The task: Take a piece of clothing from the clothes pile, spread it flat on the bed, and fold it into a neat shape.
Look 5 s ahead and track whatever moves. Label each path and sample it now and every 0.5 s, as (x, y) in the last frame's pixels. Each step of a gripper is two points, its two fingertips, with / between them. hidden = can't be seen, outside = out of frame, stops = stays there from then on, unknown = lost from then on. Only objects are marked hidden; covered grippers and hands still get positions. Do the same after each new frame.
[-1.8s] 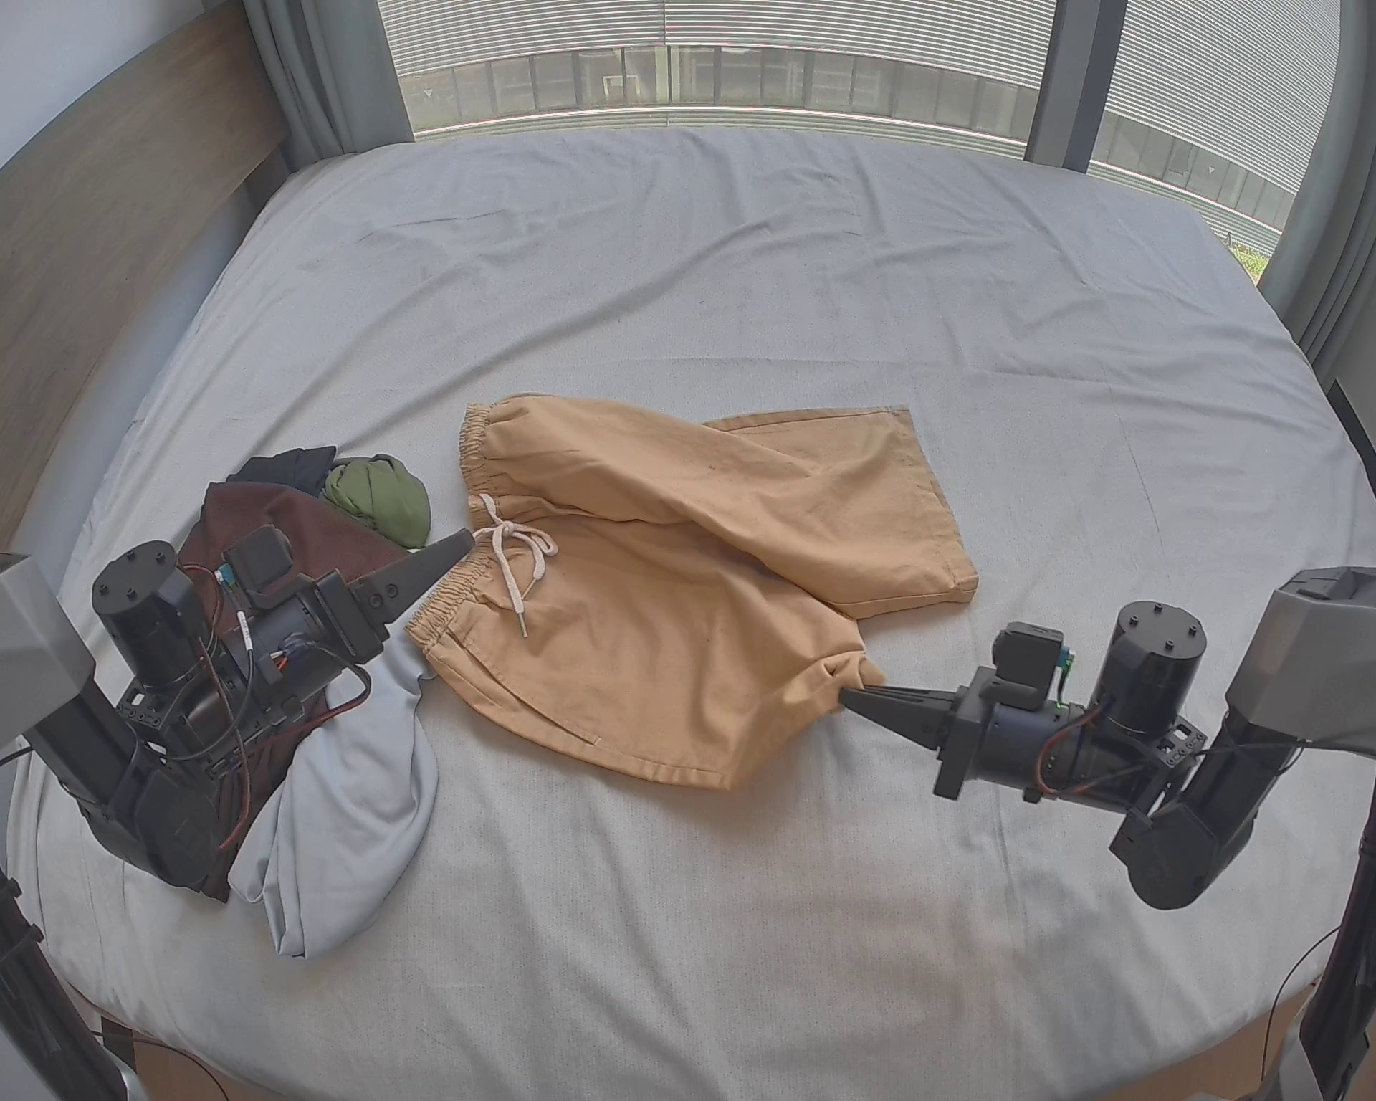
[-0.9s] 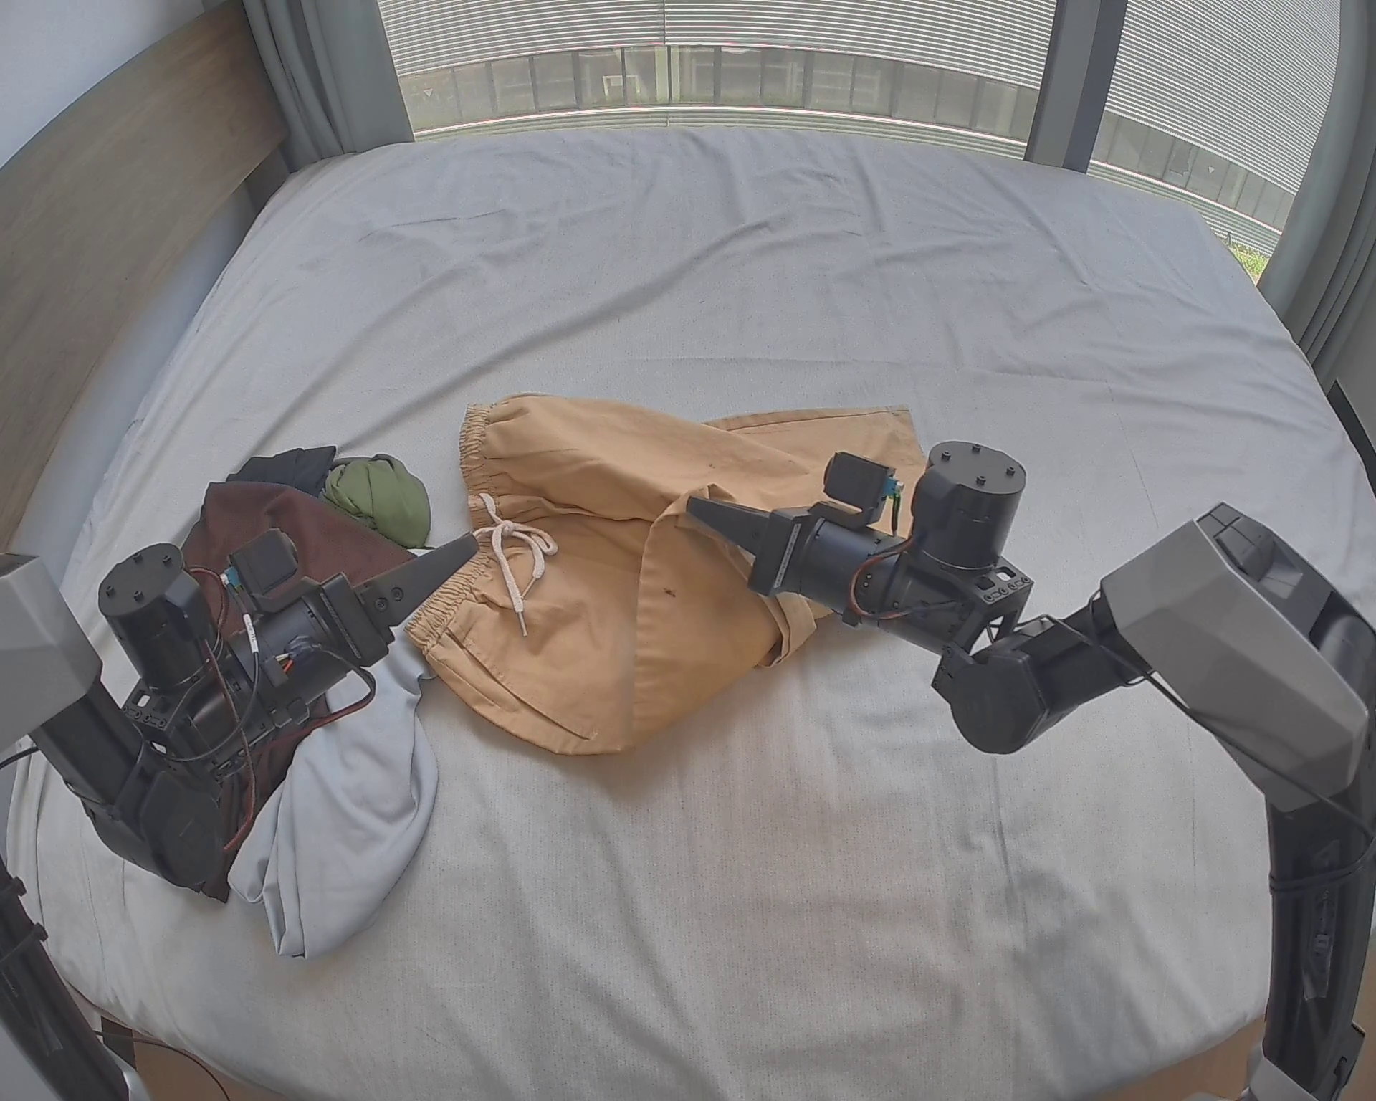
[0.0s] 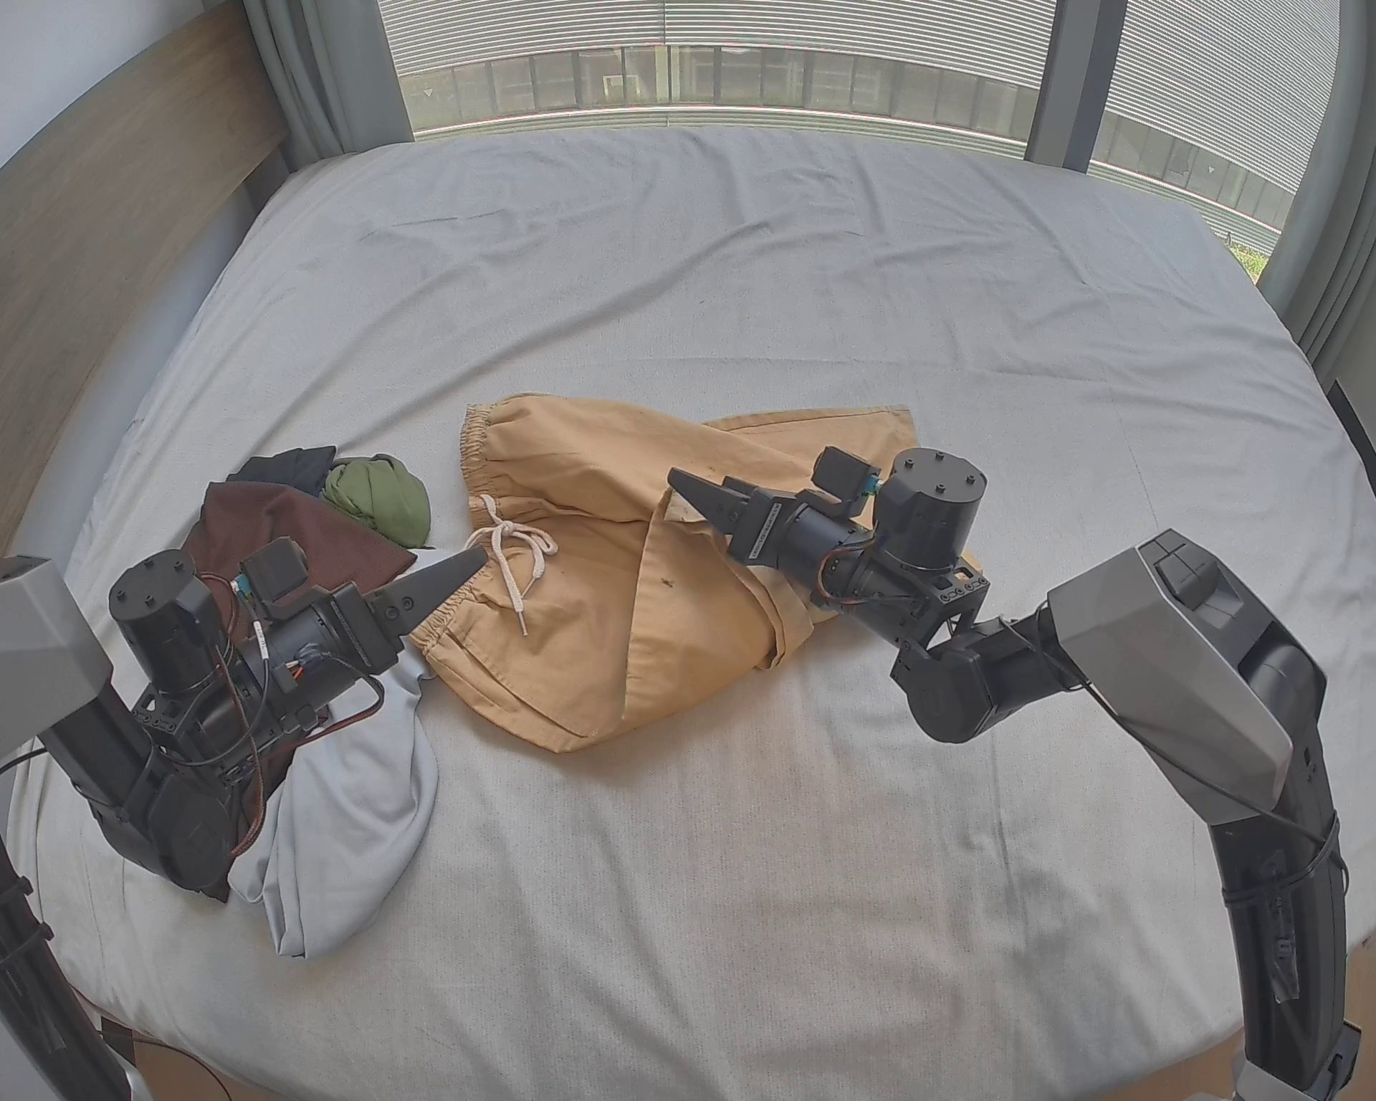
tan drawstring shorts: (673, 553) (677, 556) (679, 560) (679, 561) (679, 561) (679, 561) (679, 561) (682, 563) (685, 564) (692, 568) (704, 578)
robot's left gripper: (430, 571)/(479, 554) (430, 571)/(479, 555) (431, 573)/(481, 557) (433, 575)/(482, 558) (434, 577)/(484, 561) (437, 583)/(487, 567) (436, 581)/(486, 565) (437, 581)/(486, 565) (437, 580)/(486, 564) (448, 594)/(498, 579) (450, 597)/(501, 582)
robot's right gripper: (677, 469)/(728, 476) (706, 468)/(784, 477) (751, 629)/(834, 606) (767, 622)/(850, 598) (800, 689)/(883, 659) (769, 709)/(850, 678) (760, 683)/(840, 655) (796, 659)/(803, 656) (819, 651)/(826, 649) (878, 616)/(886, 614) (923, 608)/(930, 606)

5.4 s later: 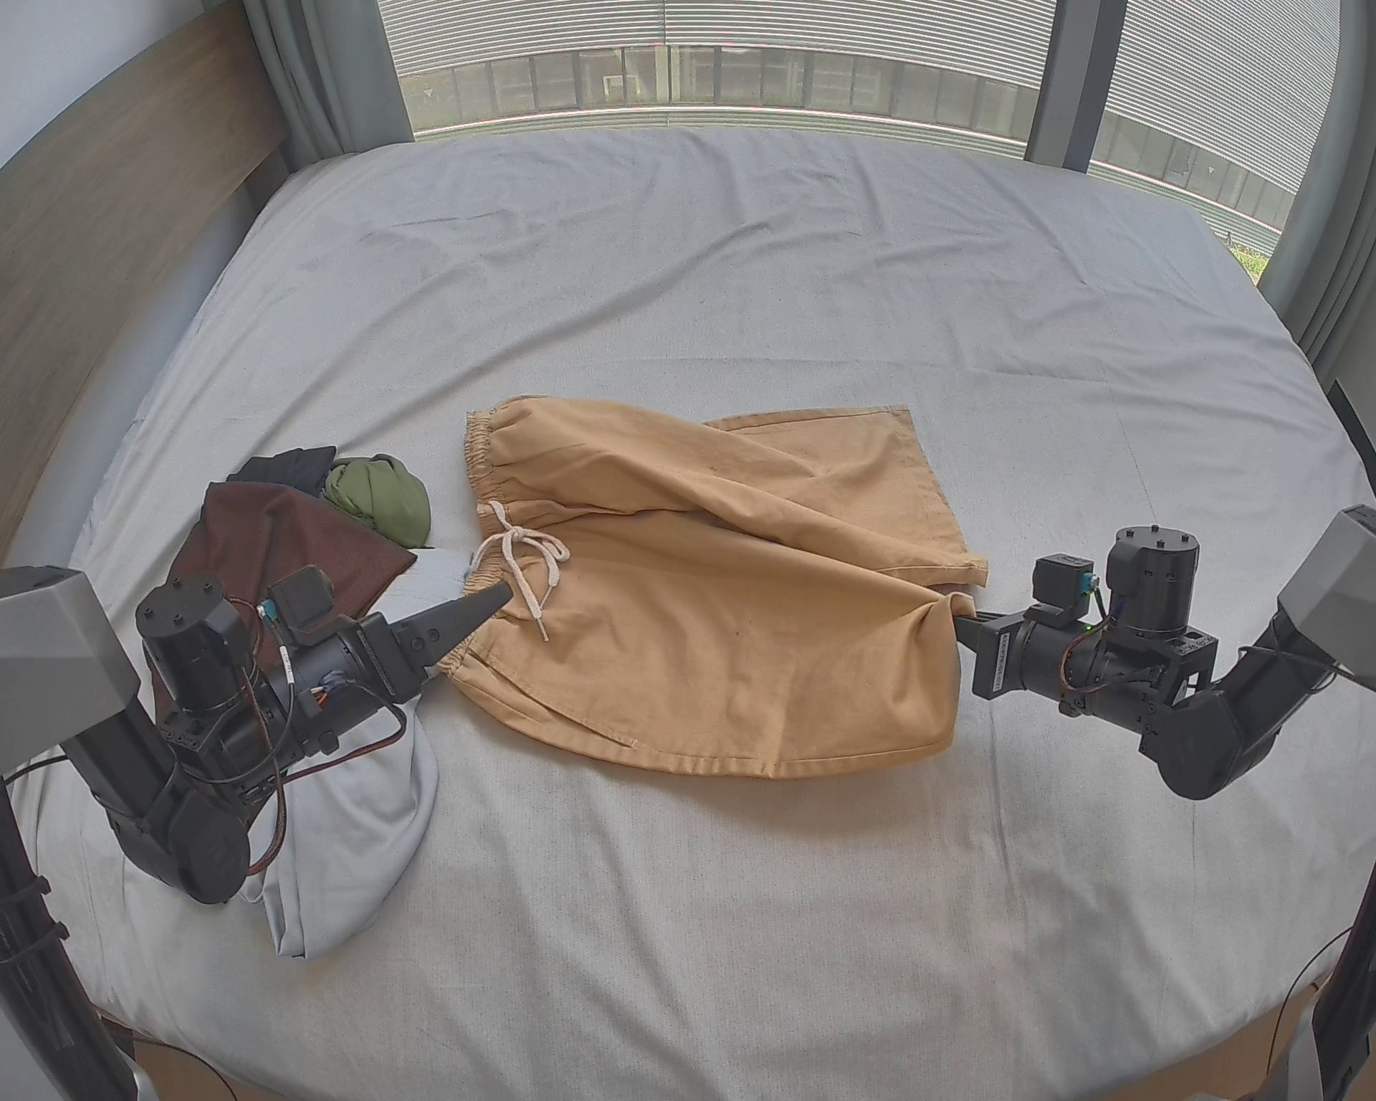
robot's left gripper: (453, 604)/(503, 589) (475, 658)/(532, 654) (480, 672)/(537, 667) stops
robot's right gripper: (944, 611)/(951, 609) (941, 615)/(948, 613) (929, 622)/(990, 604) (949, 601)/(1028, 584) (978, 572)/(1058, 560) (973, 668)/(1049, 652) (926, 677)/(996, 670) (887, 681)/(956, 671) (866, 710)/(929, 704) (884, 740)/(941, 730) (910, 757)/(957, 748)

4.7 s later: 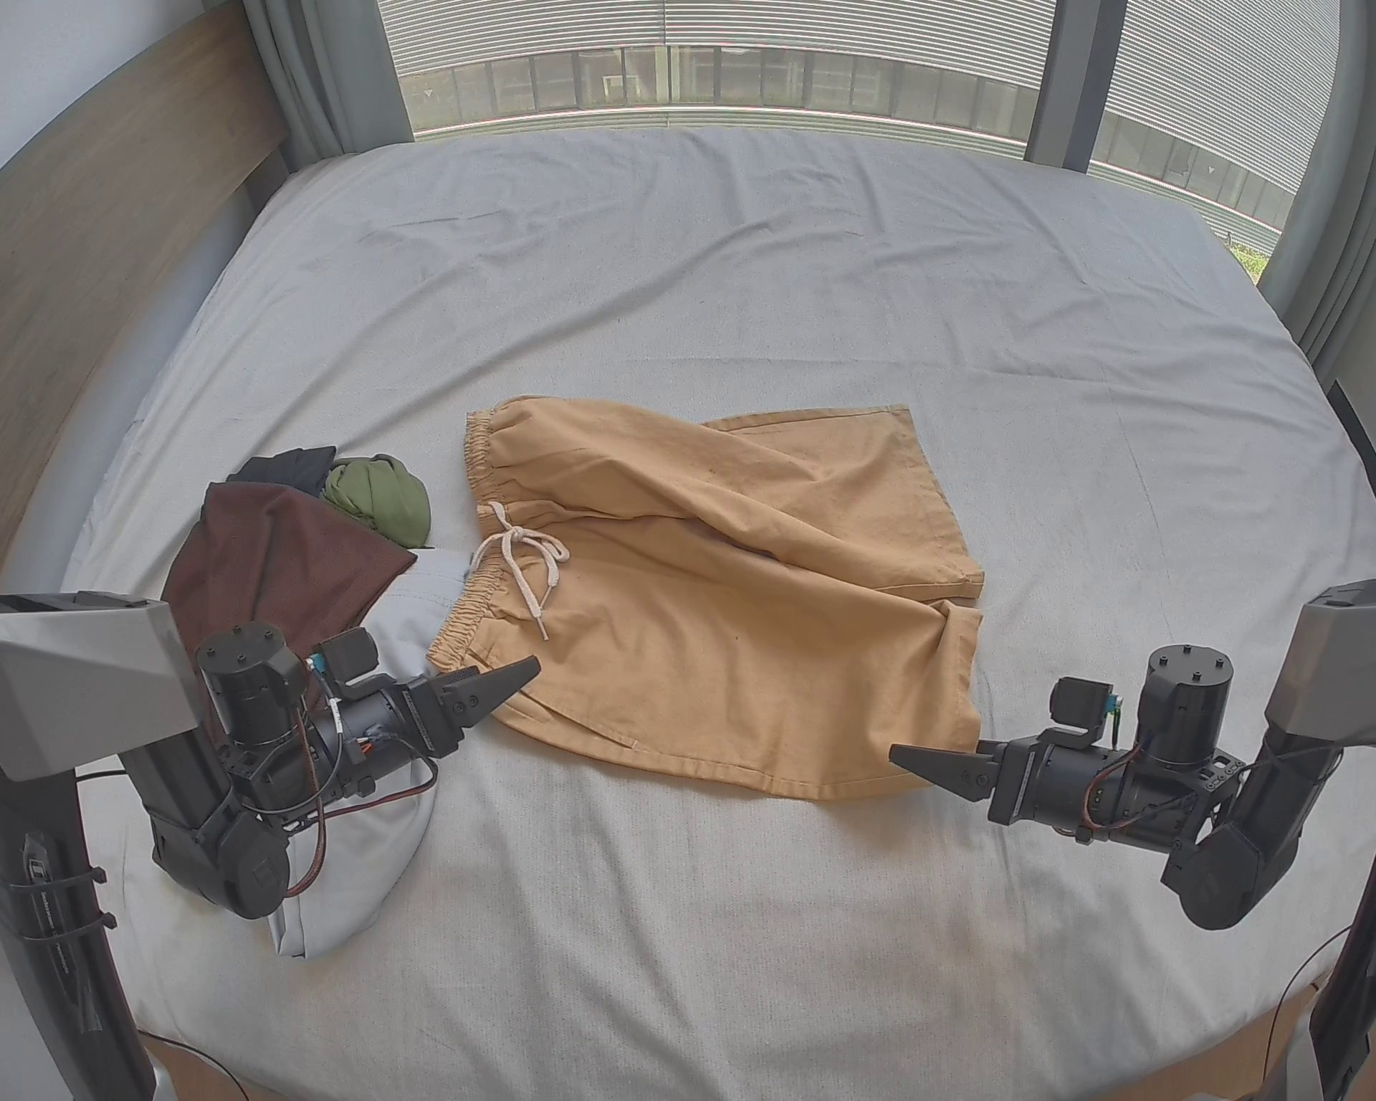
tan drawstring shorts: (722, 598) (722, 598) (722, 598) (722, 598) (722, 598) (722, 598) (722, 598) (723, 611) (724, 634) (725, 656) (725, 672)
robot's left gripper: (476, 669)/(533, 664) (476, 670)/(533, 665) (476, 669)/(533, 664) (474, 668)/(531, 662) (423, 643)/(477, 629) (432, 661)/(487, 647) (461, 659)/(472, 656) (462, 669)/(466, 668) (445, 718)/(449, 717) (434, 776)/(438, 775) (437, 819)/(441, 819)
robot's right gripper: (895, 743)/(950, 736) (922, 756)/(965, 747) (951, 742)/(982, 741) (971, 733)/(972, 733) (971, 741)/(973, 741) (972, 742)/(974, 742) (972, 743)/(974, 743) (977, 754)/(979, 754) (998, 794)/(1000, 794) (1016, 848)/(1018, 847) (1016, 879)/(1018, 878)

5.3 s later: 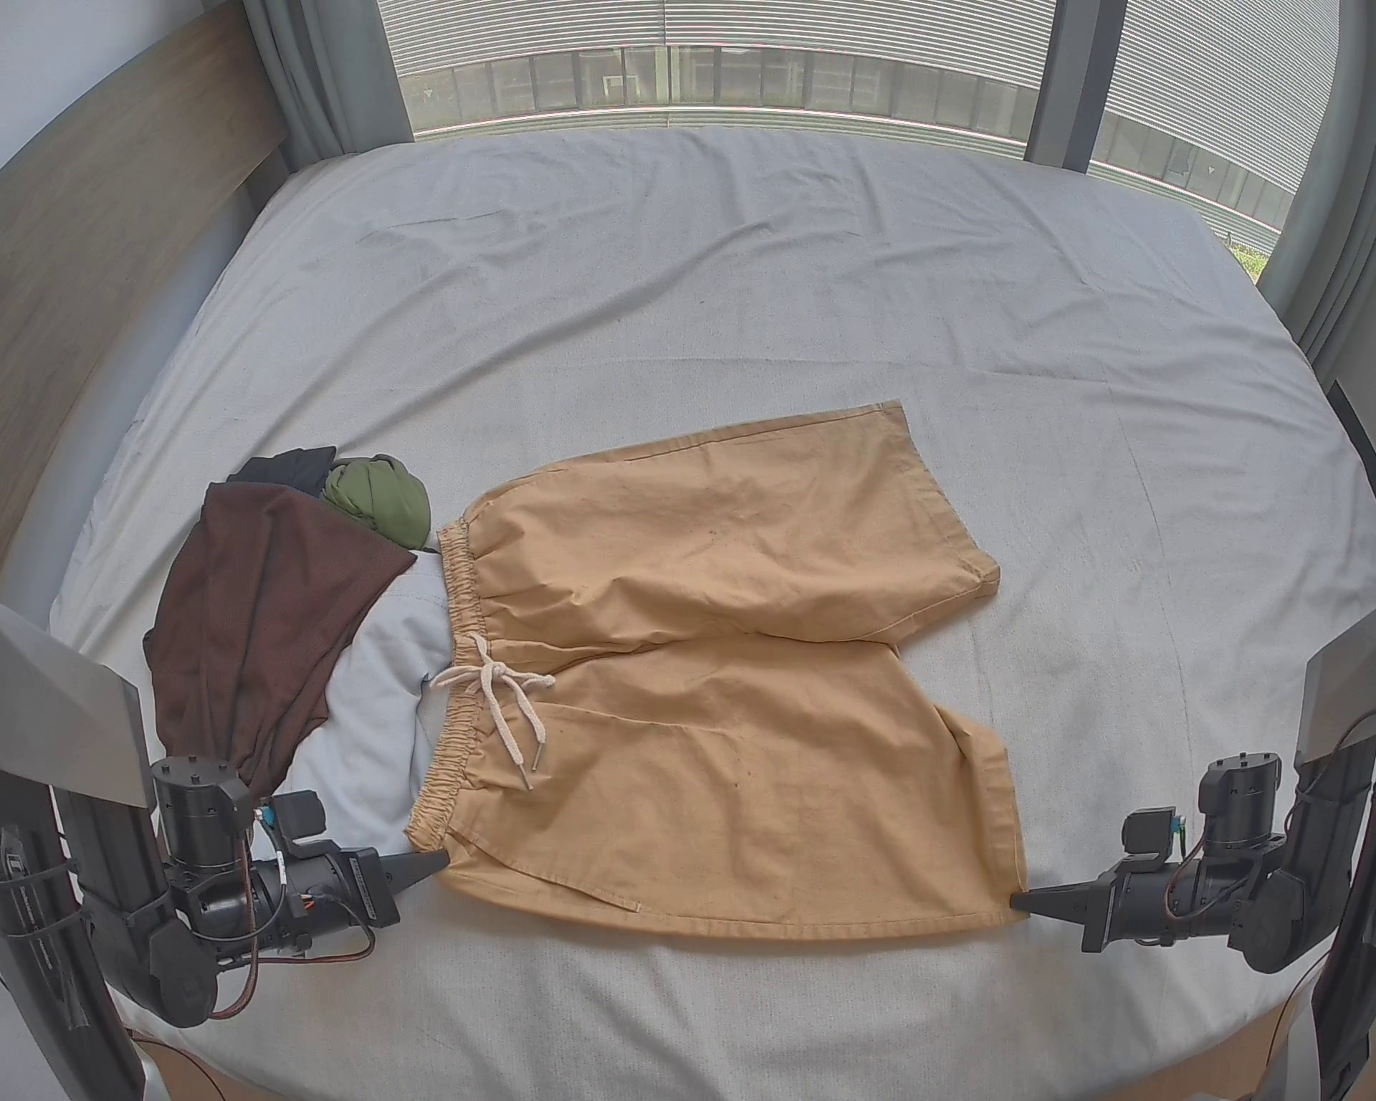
robot's left gripper: (440, 855)/(444, 855) (435, 872)/(439, 872) (407, 841)/(471, 845) (413, 811)/(476, 815) (417, 811)/(481, 816) (423, 824)/(487, 828) (429, 836)/(494, 841) stops
robot's right gripper: (1015, 895)/(1017, 894) (1015, 900)/(1017, 899) (998, 854)/(1043, 825) (979, 739)/(1015, 741) (951, 731)/(986, 741) (968, 717)/(970, 718) (993, 706)/(995, 707) (1017, 698)/(1019, 698) (1016, 692)/(1019, 693) (997, 648)/(1031, 677) (990, 656)/(1020, 691)

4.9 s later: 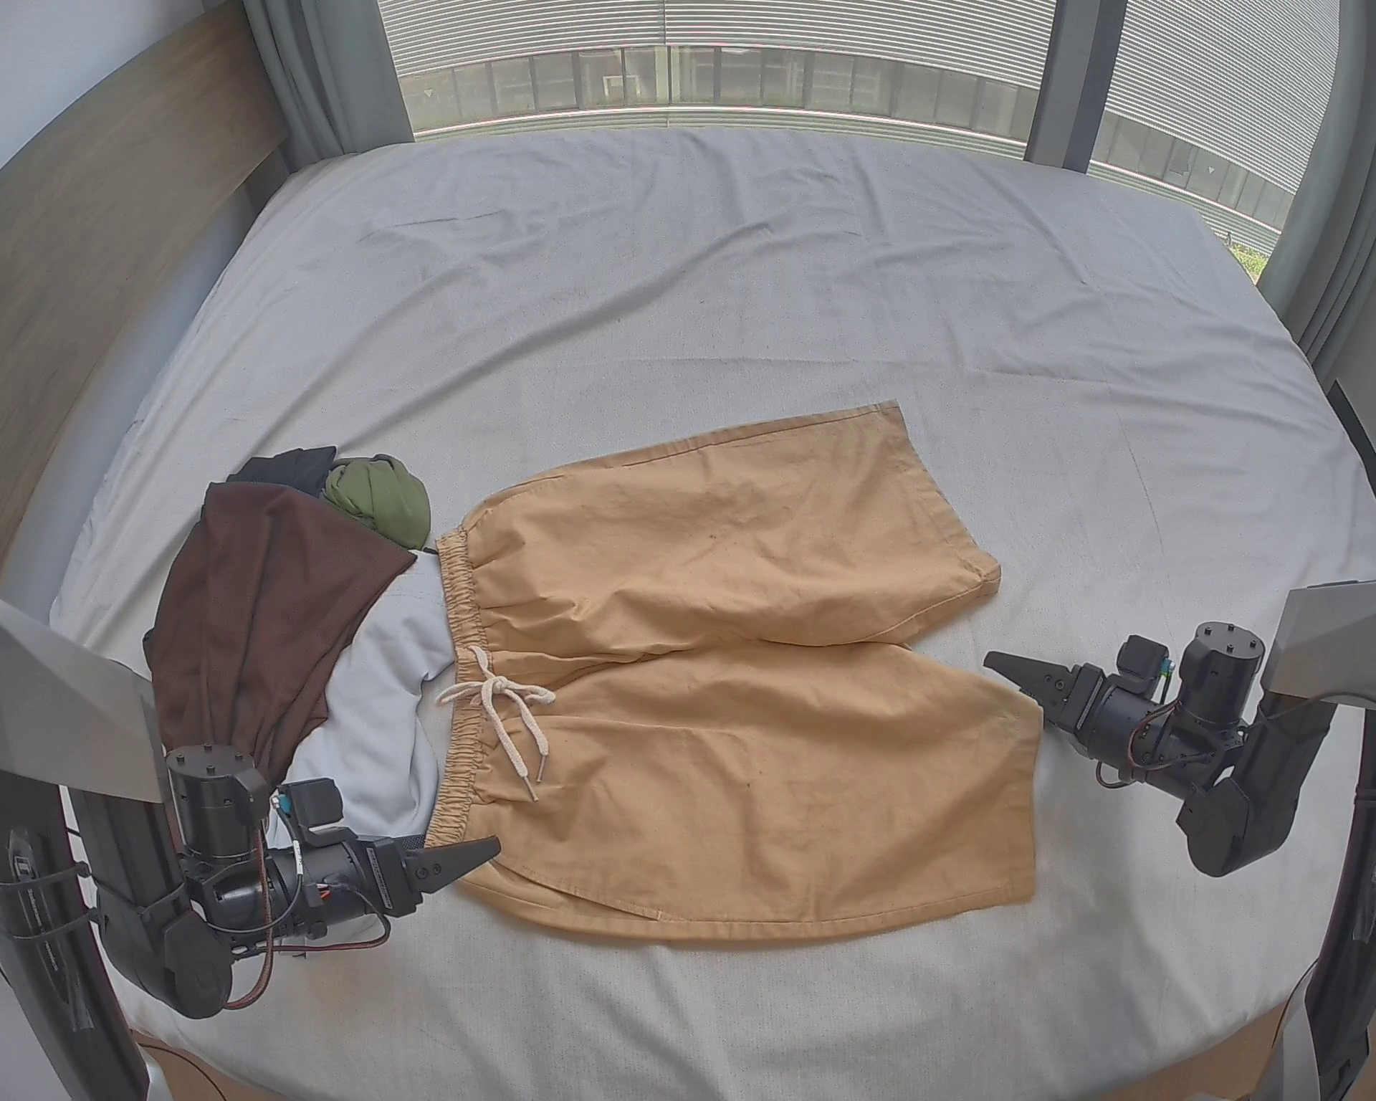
robot's left gripper: (430, 842)/(495, 846) (429, 840)/(494, 844) (430, 843)/(495, 847) (430, 844)/(495, 847) (428, 855)/(492, 856) (440, 850)/(481, 851) (458, 849)/(463, 850) (459, 849)/(464, 849) (459, 849)/(464, 849) (458, 849)/(463, 849) (448, 881)/(453, 881)
robot's right gripper: (992, 653)/(1024, 686) (992, 661)/(1004, 676) (1004, 638)/(1005, 640) (1014, 644)/(1021, 651) (1010, 697)/(1052, 709) (1010, 701)/(1053, 713) (1006, 792)/(1060, 772) (984, 875)/(1037, 843) (972, 896)/(1020, 863) (994, 873)/(997, 872) (1000, 883)/(1003, 881)

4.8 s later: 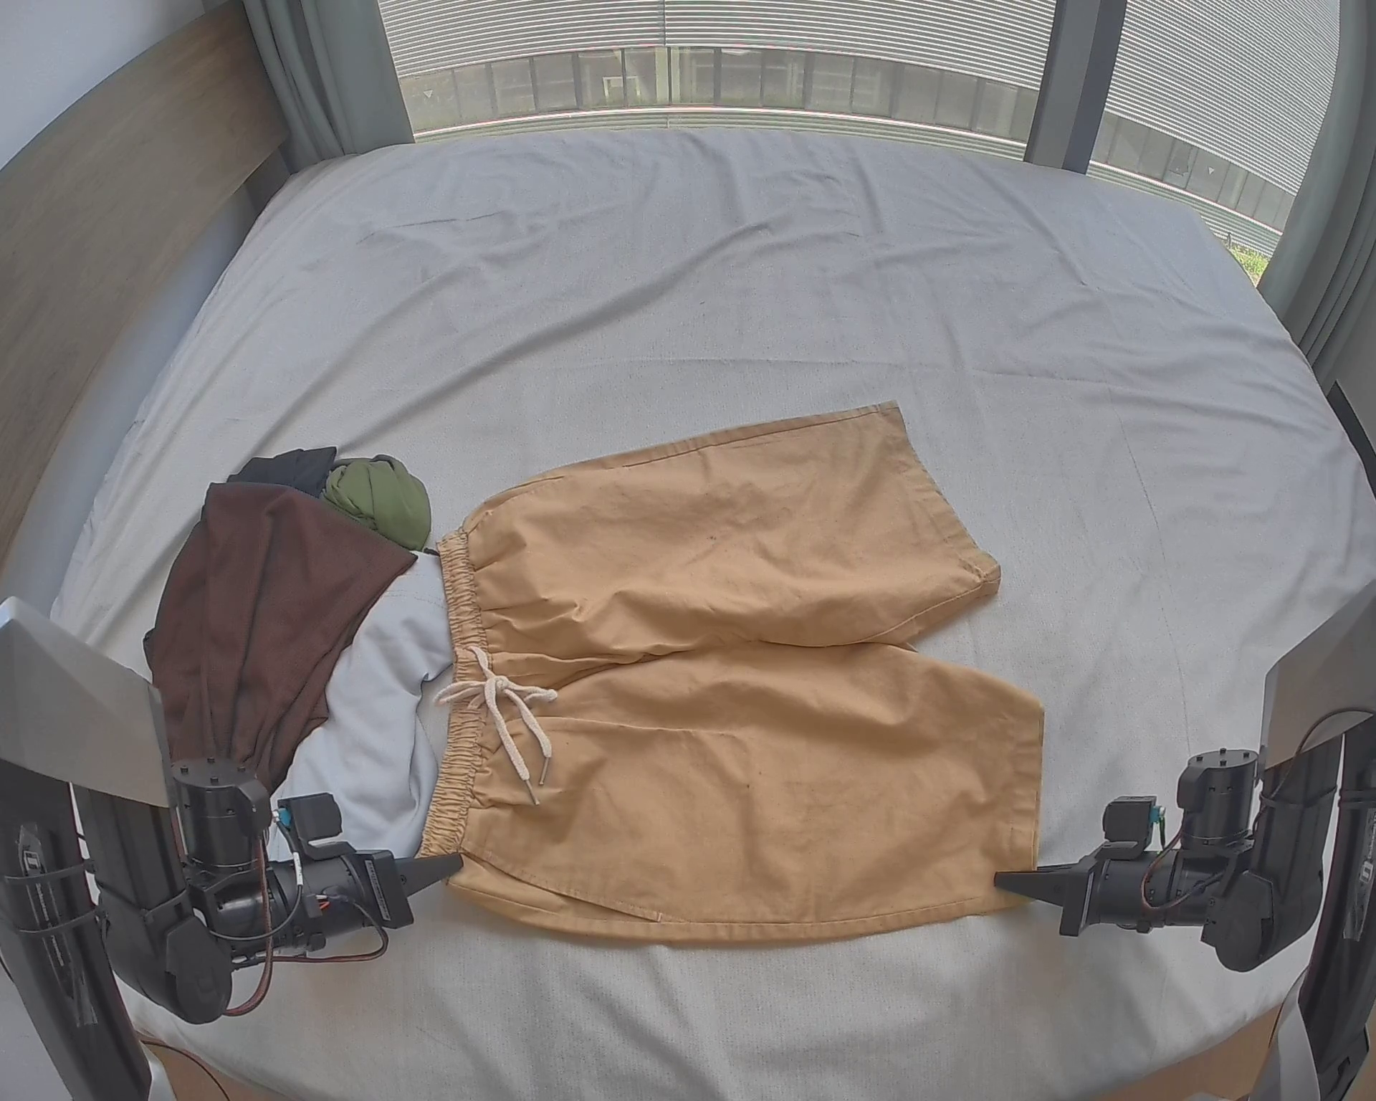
tan drawstring shorts: (735, 686) (736, 703) (737, 715) (736, 711) (731, 680) (731, 643) (742, 617) (749, 595) (748, 581) (736, 574) (730, 573)
robot's left gripper: (454, 860)/(459, 860) (446, 900)/(451, 900) (452, 936)/(457, 936) (444, 870)/(448, 871) (443, 818)/(447, 817) (430, 744)/(434, 743) (426, 696)/(430, 693) (426, 670)/(430, 667) (419, 643)/(423, 639) (419, 630)/(423, 626) (424, 617)/(428, 612)
robot's right gripper: (999, 874)/(1001, 872) (1000, 900)/(1002, 899) (1002, 944)/(1004, 943) (1003, 912)/(1006, 910) (1010, 805)/(1012, 804) (1021, 706)/(1022, 706) (1028, 591)/(1029, 592) (1033, 496)/(1033, 497) (1022, 437)/(1023, 439) (1002, 390)/(1003, 392) (974, 379)/(976, 381)

